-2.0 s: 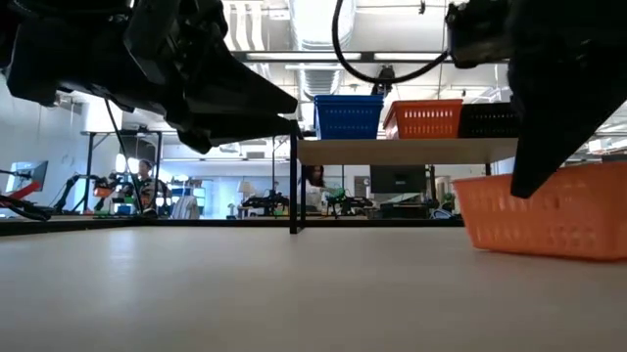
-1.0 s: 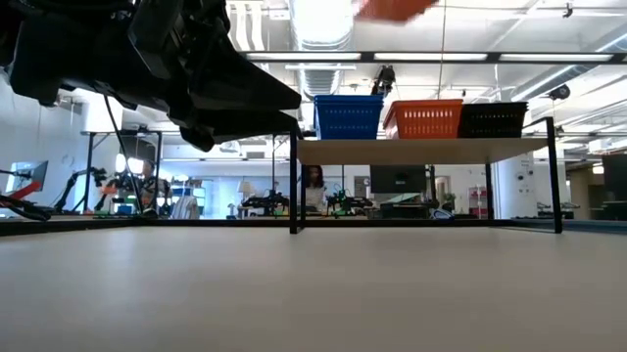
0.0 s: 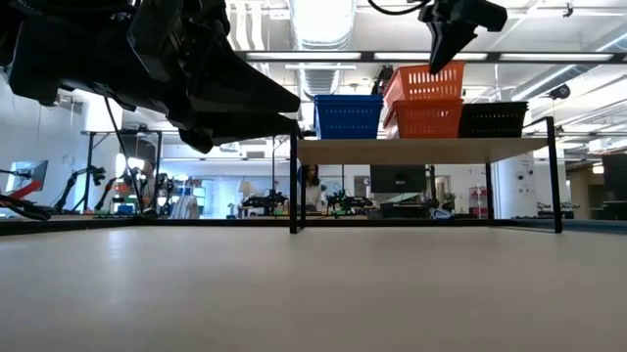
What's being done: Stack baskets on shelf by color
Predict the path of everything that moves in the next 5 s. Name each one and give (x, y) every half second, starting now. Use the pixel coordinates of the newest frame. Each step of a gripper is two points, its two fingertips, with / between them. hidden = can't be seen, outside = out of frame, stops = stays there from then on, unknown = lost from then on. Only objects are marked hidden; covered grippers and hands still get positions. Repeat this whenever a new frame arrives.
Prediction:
orange plastic basket: (424, 89) (424, 101) (423, 112) (423, 114) (423, 114) (423, 114) (423, 114) (422, 114) (420, 114) stops
robot's right gripper: (433, 87)/(433, 87) (428, 93)/(428, 92) (428, 84)/(425, 81) (471, 89)/(471, 89) (473, 105)/(476, 104) (477, 133)/(478, 132) (479, 117)/(480, 117) (455, 133)/(457, 133) (458, 129)/(460, 130) (470, 110)/(472, 111) (413, 98)/(415, 99)

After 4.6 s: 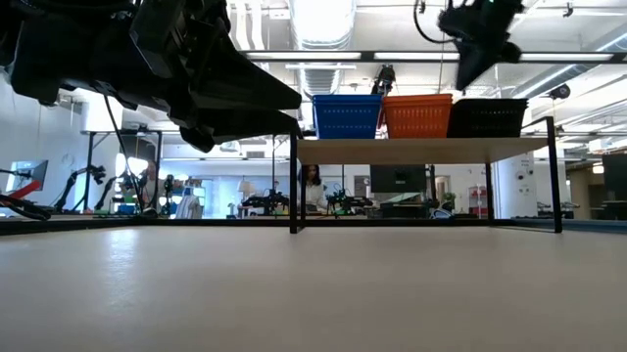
robot's left gripper: (294, 125)/(299, 105) (296, 122)/(300, 103) (296, 123)/(300, 103) (296, 122)/(300, 103) (296, 123)/(300, 103) (294, 125)/(298, 106) (301, 122)/(307, 102) (276, 88)/(276, 83) (219, 81)/(219, 81) (198, 98)/(198, 98) (174, 77)/(174, 77)
robot's right gripper: (458, 104)/(460, 105) (415, 105)/(416, 106) (436, 109)/(438, 110) (448, 111)/(449, 111) (415, 89)/(416, 90) (470, 50)/(468, 53) (563, 75)/(563, 75) (558, 86)/(558, 86) (544, 115)/(544, 115) (511, 115)/(511, 115) (502, 131)/(502, 131)

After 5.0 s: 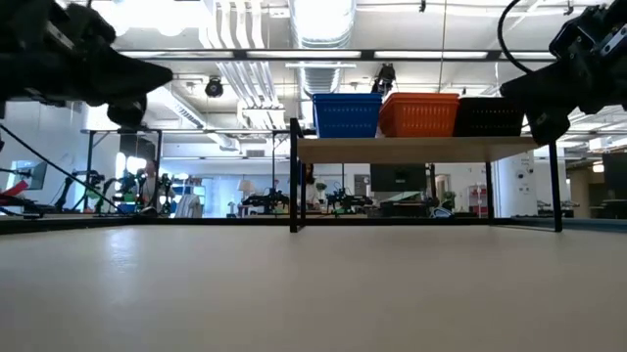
robot's left gripper: (174, 77)/(174, 77) (154, 85)/(154, 85) (160, 100)/(160, 100) (161, 103)/(161, 103) stops
robot's right gripper: (502, 131)/(502, 131) (510, 110)/(510, 110) (515, 109)/(515, 109) (501, 120)/(501, 120) (499, 123)/(499, 123) stops

